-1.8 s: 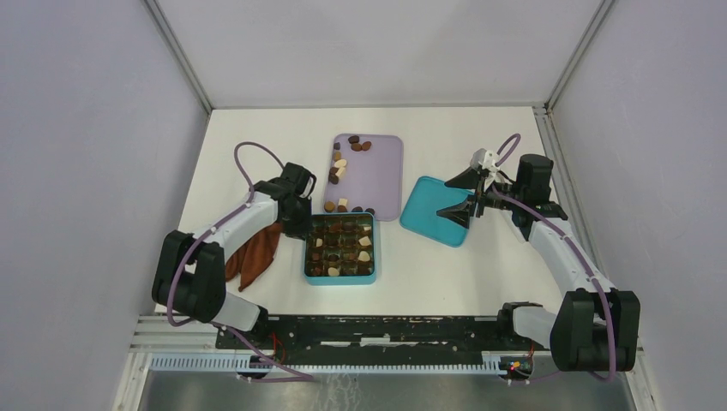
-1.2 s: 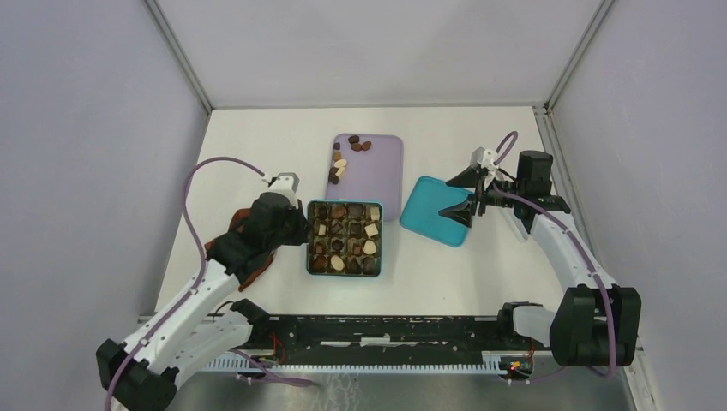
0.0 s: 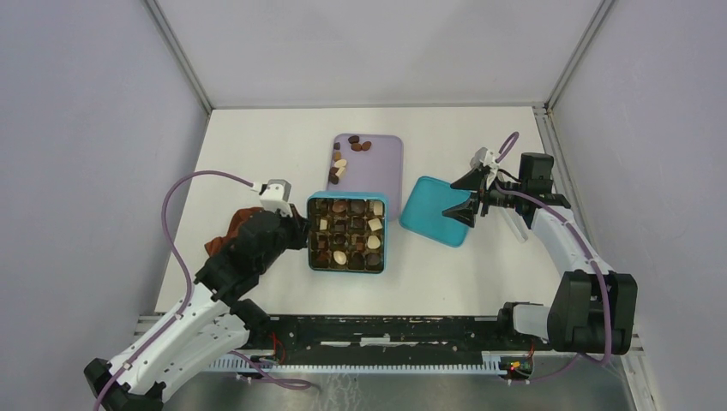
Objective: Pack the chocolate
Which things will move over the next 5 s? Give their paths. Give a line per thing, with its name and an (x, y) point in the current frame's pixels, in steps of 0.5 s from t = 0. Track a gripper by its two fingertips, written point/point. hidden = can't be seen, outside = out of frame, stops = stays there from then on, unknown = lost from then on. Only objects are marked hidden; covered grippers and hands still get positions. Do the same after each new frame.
teal chocolate box: (348, 233) (351, 251) (354, 266) (354, 266) (354, 266) (354, 266) (364, 265) (390, 263) (396, 262) stops
teal square lid: (438, 211) (438, 211) (438, 211) (438, 209) (437, 208) (418, 182) (407, 167) (410, 170) (412, 164) (414, 159) (416, 159)
robot's left gripper: (311, 220)/(311, 220) (315, 248)/(315, 248) (319, 247)/(332, 246) (308, 231)/(324, 229) (306, 239)/(322, 237) (306, 256)/(310, 255) (325, 269)/(326, 269) (353, 243)/(355, 243) (353, 183)/(372, 191) (381, 155)/(380, 164) (411, 147)/(405, 151)
robot's right gripper: (443, 212)/(450, 186) (443, 213)/(450, 188) (430, 224)/(435, 199) (415, 239)/(418, 225) (420, 229)/(420, 229) (418, 198)/(418, 198) (410, 166)/(410, 166) (415, 171)/(415, 171) (418, 165)/(418, 165) (423, 161)/(423, 161) (424, 160)/(424, 160)

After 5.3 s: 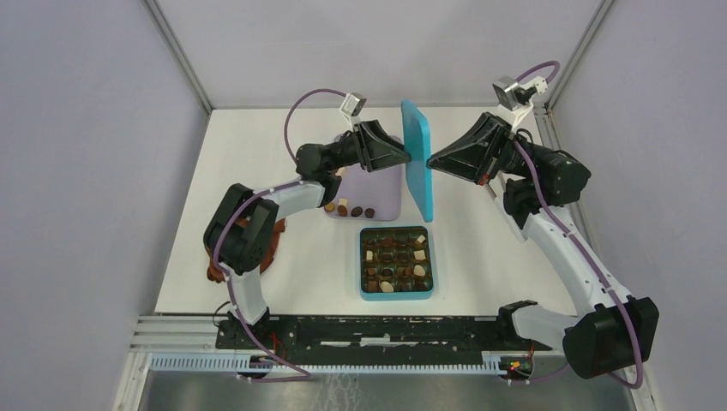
teal square lid: (417, 159) (424, 153) (418, 145) (410, 167) (402, 173) (406, 178) (405, 206) (399, 240) (395, 255) stops
robot's left gripper: (417, 153)/(412, 156) (404, 150)/(400, 152) (388, 143)/(386, 144) (379, 154)/(379, 154) (373, 171)/(373, 171) (373, 175)/(373, 175) (347, 182)/(356, 187) (320, 231)/(340, 229) (326, 252)/(344, 247) (336, 262)/(351, 257) (354, 267)/(366, 265)
robot's right gripper: (427, 159)/(427, 159) (452, 147)/(452, 147) (457, 140)/(456, 135) (444, 155)/(451, 135) (435, 183)/(440, 171) (425, 193)/(426, 183) (430, 198)/(430, 197) (417, 247)/(417, 246) (412, 258)/(413, 259) (412, 263)/(412, 263) (412, 264)/(415, 265)

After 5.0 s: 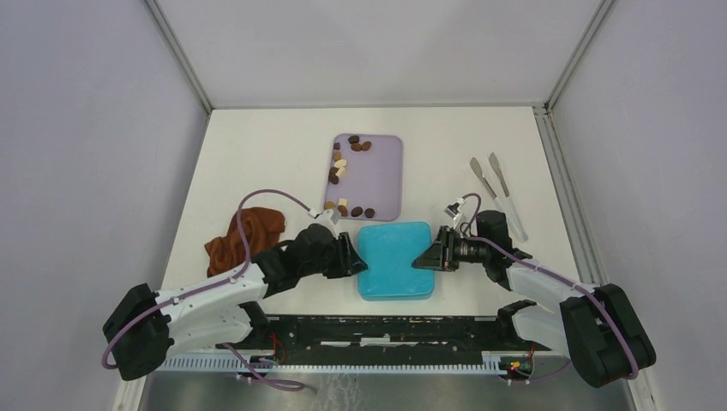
robot's left gripper: (355, 267)/(366, 265) (359, 262)/(371, 262) (359, 261)/(371, 261) (356, 246)/(373, 247) (329, 261)/(340, 261) (349, 265)/(356, 265) (355, 260)/(363, 261) (354, 255)/(363, 256) (354, 254)/(363, 255) (355, 255)/(365, 256) (349, 249)/(362, 250)
robot's right gripper: (412, 264)/(415, 265) (413, 256)/(423, 253) (423, 247)/(434, 238) (425, 256)/(433, 234) (448, 235)/(454, 223) (438, 254)/(440, 247) (440, 254)/(443, 245) (428, 256)/(425, 246) (405, 314)/(403, 311) (401, 294)/(399, 289) (403, 292)/(401, 288)

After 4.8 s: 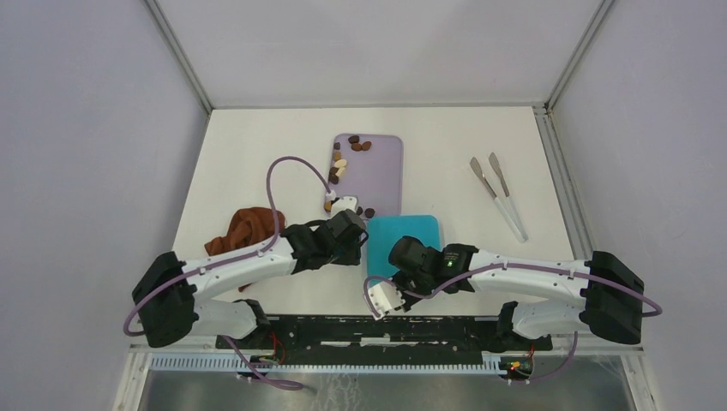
robot's left gripper: (347, 253)/(359, 254) (373, 258)/(382, 260) (386, 259)/(393, 260) (389, 253)/(398, 254) (357, 239)/(384, 242) (358, 262)/(383, 265) (379, 269)/(391, 270) (365, 260)/(383, 262) (338, 225)/(344, 225) (362, 222)/(366, 222) (367, 231)/(370, 231)
robot's right gripper: (402, 293)/(400, 288) (404, 293)/(401, 288) (408, 297)/(405, 292) (419, 247)/(418, 239) (435, 241)/(446, 218) (428, 251)/(439, 240) (430, 239)/(436, 233) (430, 232)/(437, 221) (439, 238)/(437, 228) (416, 306)/(412, 302) (415, 295)/(411, 290)

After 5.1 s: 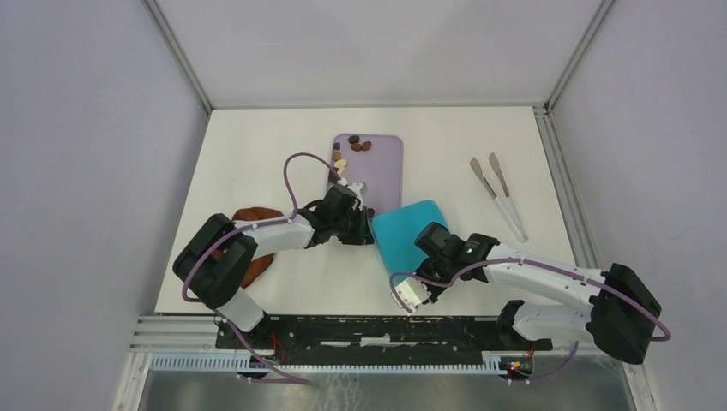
robot's left gripper: (370, 241)/(373, 241) (361, 230)/(365, 231) (371, 218)/(374, 218) (374, 235)/(376, 235) (358, 227)/(364, 227) (360, 232)/(364, 232) (372, 236)/(376, 236) (400, 247)/(403, 247) (406, 239)/(409, 239) stops
robot's right gripper: (423, 287)/(418, 281) (434, 293)/(429, 287) (450, 278)/(448, 272) (461, 264)/(459, 257) (438, 229)/(437, 224) (391, 227)/(391, 227) (388, 222)/(388, 222) (395, 224)/(395, 223) (418, 197)/(418, 197) (429, 202)/(429, 202) (454, 234)/(455, 233)

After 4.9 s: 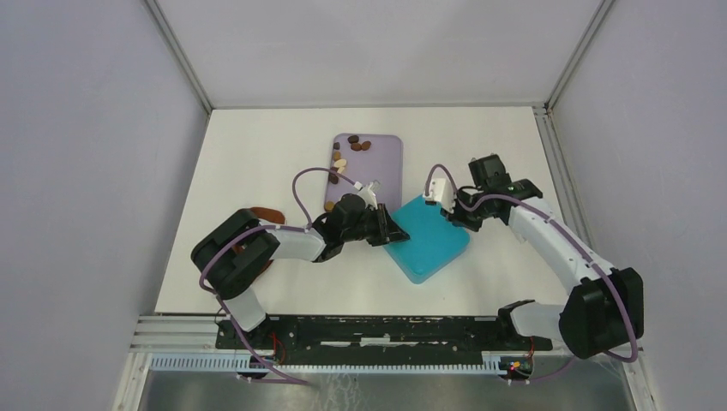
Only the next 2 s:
robot's left gripper: (406, 237)/(408, 236) (400, 236)/(405, 236) (343, 140)/(373, 149) (308, 156)/(339, 167) (303, 164)/(333, 176)
robot's right gripper: (453, 224)/(453, 223) (464, 226)/(466, 222) (495, 154)/(530, 127) (506, 122)/(551, 102) (501, 125)/(543, 105)

